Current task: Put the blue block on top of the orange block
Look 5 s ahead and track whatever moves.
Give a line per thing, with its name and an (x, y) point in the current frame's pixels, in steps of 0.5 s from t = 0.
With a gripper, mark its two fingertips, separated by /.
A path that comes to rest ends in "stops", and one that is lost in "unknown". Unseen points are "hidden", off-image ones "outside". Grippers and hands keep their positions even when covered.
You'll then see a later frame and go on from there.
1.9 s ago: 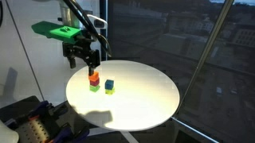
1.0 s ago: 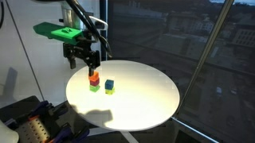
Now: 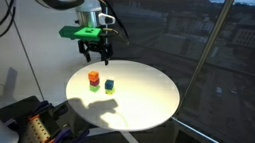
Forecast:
gripper: (106, 65)/(89, 62) (109, 64)/(94, 61) (112, 63)/(97, 61) (113, 64)/(99, 62) (114, 66)/(101, 64) (114, 69)/(102, 67) (114, 73)/(101, 71) (114, 77)/(102, 75) stops

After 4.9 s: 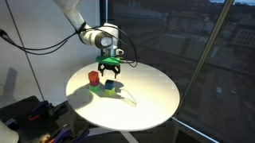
blue block: (109, 85) (109, 85) (109, 85) (109, 85) (109, 85) (109, 84) (110, 83) (110, 81) (110, 77) (110, 73) (108, 71)
gripper: (115, 78)/(103, 76) (115, 79)/(104, 78) (115, 82)/(104, 81) (115, 84)/(104, 82) (114, 86)/(104, 85) (112, 87)/(105, 86) (113, 86)/(106, 84) (113, 83)/(106, 82) (113, 79)/(106, 77) (114, 75)/(107, 73) (112, 73)/(104, 72)

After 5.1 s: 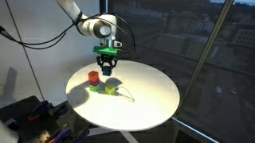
blue block: (107, 71) (103, 69) (102, 68) (99, 67) (96, 68) (94, 69) stops
gripper: (110, 72)/(103, 71) (107, 71)/(99, 70) (105, 70)/(98, 69) (102, 69)/(95, 68) (99, 69)/(92, 69) (98, 71)/(90, 70) (98, 71)/(90, 70) (98, 70)/(91, 69) (96, 70)/(89, 68) (95, 70)/(88, 68) (97, 69)/(86, 67)

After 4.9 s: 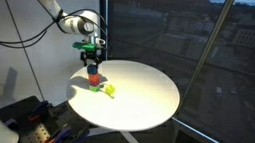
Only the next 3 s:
gripper: (97, 69)/(86, 67) (97, 69)/(86, 67) (97, 64)/(86, 62) (97, 61)/(86, 58) (95, 59)/(84, 56) (93, 58)/(82, 55) unknown

